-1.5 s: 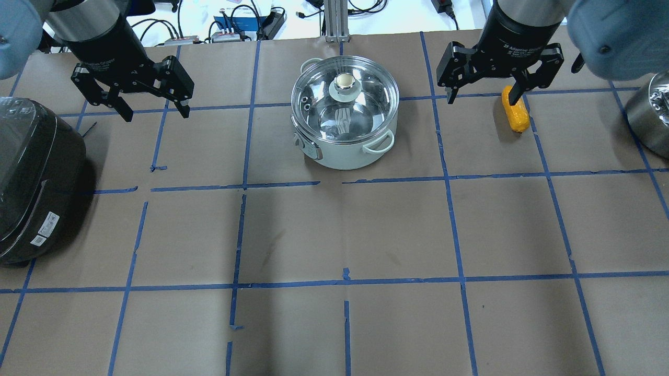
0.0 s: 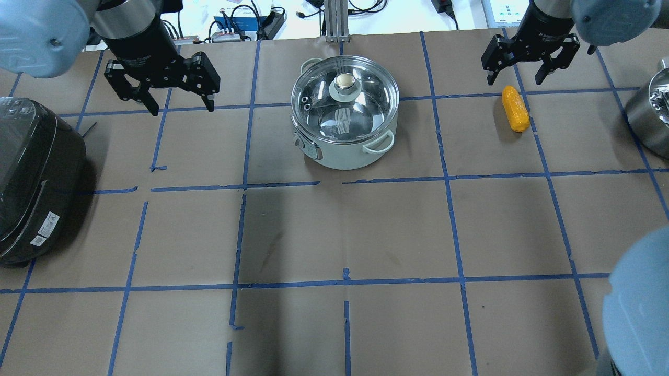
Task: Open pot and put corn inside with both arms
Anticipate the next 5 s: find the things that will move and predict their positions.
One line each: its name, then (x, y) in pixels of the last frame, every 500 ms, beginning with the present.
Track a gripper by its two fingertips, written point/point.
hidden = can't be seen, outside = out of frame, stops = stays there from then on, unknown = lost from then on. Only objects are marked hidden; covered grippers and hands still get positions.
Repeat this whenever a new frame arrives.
glass pot lid: (345, 98) (345, 98) (345, 98) (345, 98) (349, 99) (348, 95) (253, 72) (216, 83) (209, 106) (201, 129) (199, 143)
yellow corn cob: (514, 109) (514, 109) (520, 111) (534, 105) (539, 93) (523, 89) (429, 84) (388, 84) (375, 95) (363, 105) (356, 111)
robot's left gripper: (160, 112)/(211, 108) (256, 75)/(300, 73) (311, 75)/(352, 70) (329, 86)/(369, 81) (336, 90)/(367, 86) (324, 76)/(347, 74) (225, 58)/(249, 57) (163, 86)/(185, 84) (172, 119)/(191, 117) (182, 132)/(200, 129) (176, 130)/(206, 125)
robot's right gripper: (491, 82)/(536, 82) (505, 101)/(539, 100) (510, 115)/(533, 115) (521, 107)/(537, 106) (534, 86)/(553, 85) (492, 89)/(512, 87) (406, 81)/(425, 79) (344, 91)/(361, 89) (346, 113)/(363, 110) (341, 99)/(376, 92) (381, 62)/(425, 57)

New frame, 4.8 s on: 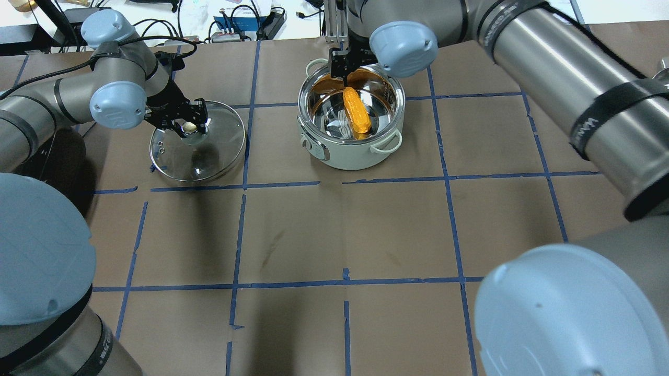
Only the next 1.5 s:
robot's left gripper: (183, 134)/(202, 131) (165, 123)/(201, 117) (141, 117)/(187, 115) (142, 103)/(192, 102)
robot's right gripper: (351, 80)/(391, 73) (426, 59)/(476, 56) (458, 94)/(511, 94) (459, 88)/(513, 86)

